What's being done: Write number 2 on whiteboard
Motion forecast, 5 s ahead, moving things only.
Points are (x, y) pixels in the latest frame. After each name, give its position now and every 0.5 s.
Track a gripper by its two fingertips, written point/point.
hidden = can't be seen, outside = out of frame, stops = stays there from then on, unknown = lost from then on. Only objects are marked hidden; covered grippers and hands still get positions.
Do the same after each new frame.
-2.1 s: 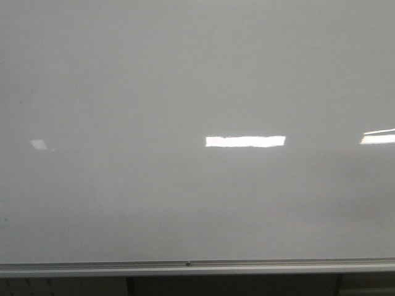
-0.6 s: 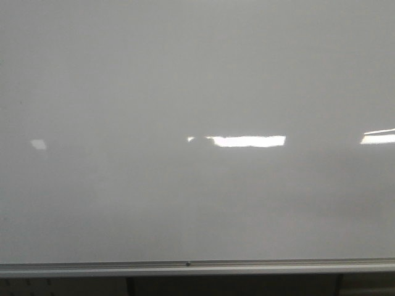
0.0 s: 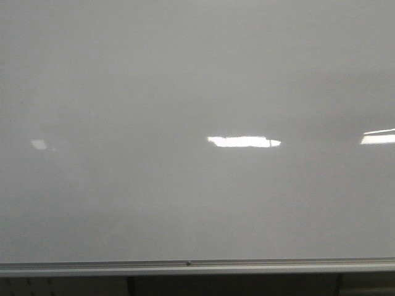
tape-wrapped black whiteboard marker: hidden hidden hidden hidden hidden hidden hidden (108, 99) (169, 113) (201, 122) (200, 122)
left gripper: outside outside outside outside outside outside outside (96, 140)/(104, 130) (152, 164)/(162, 152) (180, 182)/(191, 168) (179, 182)/(190, 168)

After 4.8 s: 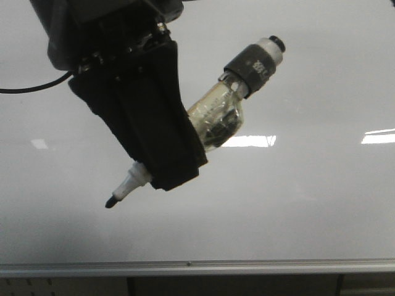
tape-wrapped black whiteboard marker: (201, 122) (200, 122) (195, 124) (199, 127) (251, 128) (343, 70) hidden hidden hidden (332, 2) (331, 2)
left gripper: (180, 182)/(191, 168) (179, 182)/(190, 168) (176, 183)/(188, 168) (175, 184)/(188, 169) (185, 190)/(200, 172) (187, 188)/(201, 171) (177, 179)/(190, 164) stops
right gripper: outside (276, 1)/(288, 57) (240, 40)/(260, 76) (218, 75)/(243, 93) (266, 81)/(286, 95) outside outside outside outside outside outside

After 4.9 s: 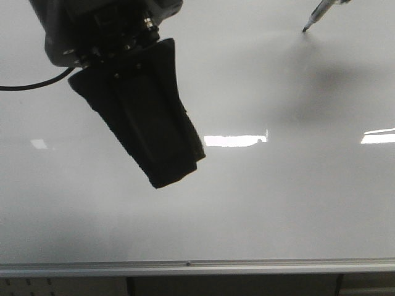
tape-wrapped black whiteboard marker: (332, 2) (325, 1) (368, 1) (344, 12) (368, 9) (387, 8) (375, 15) (351, 60) (296, 54) (273, 56) (238, 67)
left gripper: (175, 178)/(188, 163) (175, 178)/(188, 163) (175, 178)/(188, 163) (175, 178)/(188, 163) (175, 178)/(188, 163) (184, 175)/(197, 160) (235, 163)/(251, 142) (279, 111)/(256, 109) (284, 95)/(249, 95) (269, 104)/(255, 94) (227, 114)/(234, 97)

